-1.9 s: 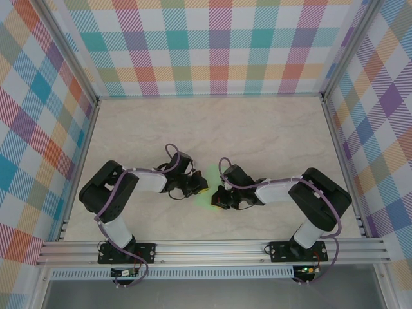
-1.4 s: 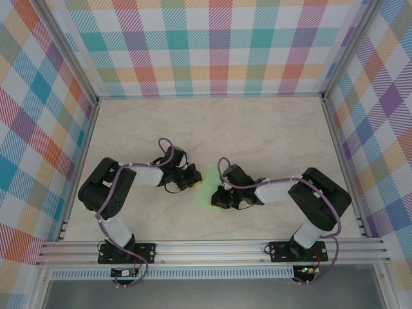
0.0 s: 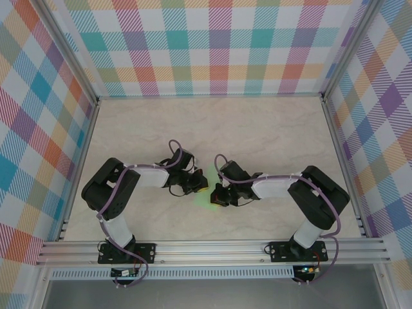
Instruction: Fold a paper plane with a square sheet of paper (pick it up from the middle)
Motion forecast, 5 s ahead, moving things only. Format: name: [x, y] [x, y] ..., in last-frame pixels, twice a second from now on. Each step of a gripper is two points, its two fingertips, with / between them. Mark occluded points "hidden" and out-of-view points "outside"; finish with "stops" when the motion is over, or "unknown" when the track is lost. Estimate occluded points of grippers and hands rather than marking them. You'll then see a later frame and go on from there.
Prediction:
robot's left gripper: [208, 187]/[208, 187] [208, 187]/[208, 187] [208, 187]/[208, 187] [208, 186]/[208, 186] [208, 186]/[208, 186] [204, 187]/[207, 186] [212, 194]/[214, 193] [212, 198]/[214, 198] [209, 194]/[210, 193] [200, 181]/[202, 180] [204, 178]/[206, 177]
robot's right gripper: [211, 202]/[211, 203] [206, 196]/[207, 197] [211, 205]/[212, 206] [217, 210]/[219, 211] [211, 204]/[212, 205] [215, 210]/[216, 210] [215, 210]/[216, 210] [215, 210]/[216, 210] [216, 210]/[216, 210] [215, 210]/[216, 210] [216, 199]/[223, 201]

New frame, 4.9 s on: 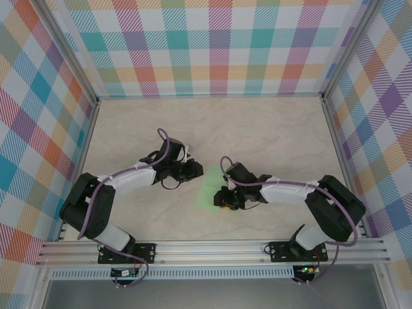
robot's left gripper: [201, 175]/[204, 174] [206, 185]/[208, 184] [205, 187]/[207, 187] [205, 188]/[207, 187] [205, 188]/[207, 187] [205, 188]/[207, 188] [205, 188]/[206, 188] [204, 187]/[205, 187] stops
robot's right gripper: [215, 204]/[220, 206] [221, 193]/[228, 197] [219, 191]/[225, 195] [220, 192]/[224, 196] [219, 192]/[224, 196] [220, 192]/[224, 196] [219, 190]/[222, 193] [218, 189]/[223, 193] [218, 190]/[223, 194] [217, 190]/[221, 194] [214, 194]/[218, 197]

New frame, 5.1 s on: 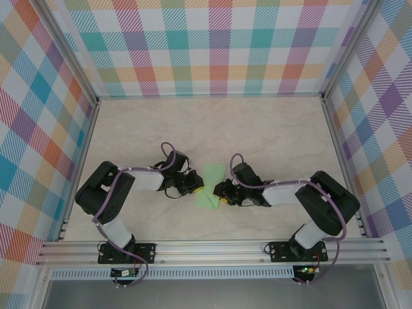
light green folded paper: [210, 186] [210, 186] [208, 185] [209, 180] [235, 162] [230, 176] [224, 181] [220, 183] [217, 184] stops
robot's left gripper: [202, 187]/[203, 186] [201, 187]/[202, 186] [200, 186]/[202, 185] [195, 180]/[198, 178] [158, 179]/[166, 173] [133, 190]/[143, 181] [134, 193]/[145, 184] [160, 189]/[169, 182] [170, 190]/[180, 183] [181, 185]/[187, 181] [206, 175]/[208, 175]
robot's right gripper: [213, 193]/[218, 197] [213, 186]/[217, 190] [211, 186]/[215, 189] [211, 184]/[212, 184] [233, 160]/[234, 160] [227, 175]/[228, 174] [201, 192]/[212, 189] [209, 190]/[216, 191] [209, 194]/[214, 195] [210, 190]/[216, 193] [229, 193]/[235, 196]

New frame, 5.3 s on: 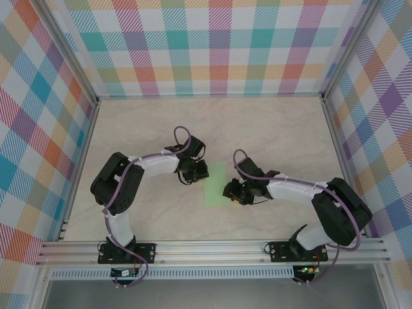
robot's right gripper: [225, 195]/[232, 199] [223, 198]/[229, 201] [217, 194]/[223, 198] [216, 196]/[224, 200] [205, 202]/[213, 207] [208, 199]/[216, 204] [217, 192]/[225, 198] [207, 202]/[215, 208] [208, 199]/[215, 206] [212, 190]/[219, 197] [220, 179]/[228, 186]

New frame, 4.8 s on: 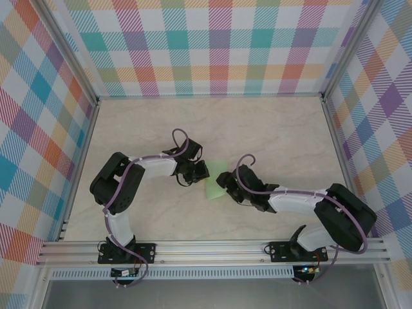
robot's left gripper: [206, 178]/[207, 178] [206, 178]/[207, 177] [201, 174]/[205, 172] [188, 179]/[196, 177] [203, 194]/[212, 199] [210, 202]/[218, 212] [214, 200]/[217, 205] [215, 199]/[215, 199] [214, 197]/[214, 197] [214, 196]/[214, 196] [210, 196]/[210, 196]
robot's right gripper: [219, 180]/[226, 188] [218, 181]/[226, 186] [220, 186]/[222, 188] [214, 190]/[217, 192] [217, 188]/[222, 192] [215, 186]/[219, 189] [215, 186]/[219, 190] [218, 187]/[222, 191] [228, 182]/[235, 187] [221, 174]/[224, 175] [217, 177]/[219, 178]

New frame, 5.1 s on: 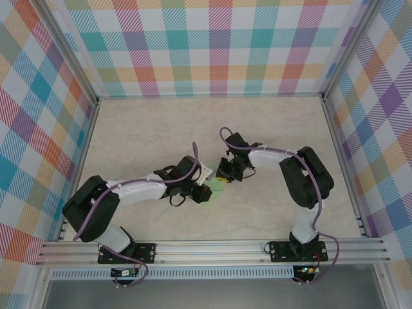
robot's left gripper: [210, 195]/[210, 195] [208, 192]/[208, 192] [206, 190]/[206, 190] stops
robot's right gripper: [218, 178]/[219, 179] [218, 178]/[220, 179] [219, 178]/[221, 178] [219, 178]/[221, 179] [219, 178]/[221, 179] [219, 178]/[221, 179] [219, 178]/[221, 179] [218, 179]/[221, 179] [219, 169]/[225, 171] [226, 189]/[228, 190] [203, 198]/[203, 198]

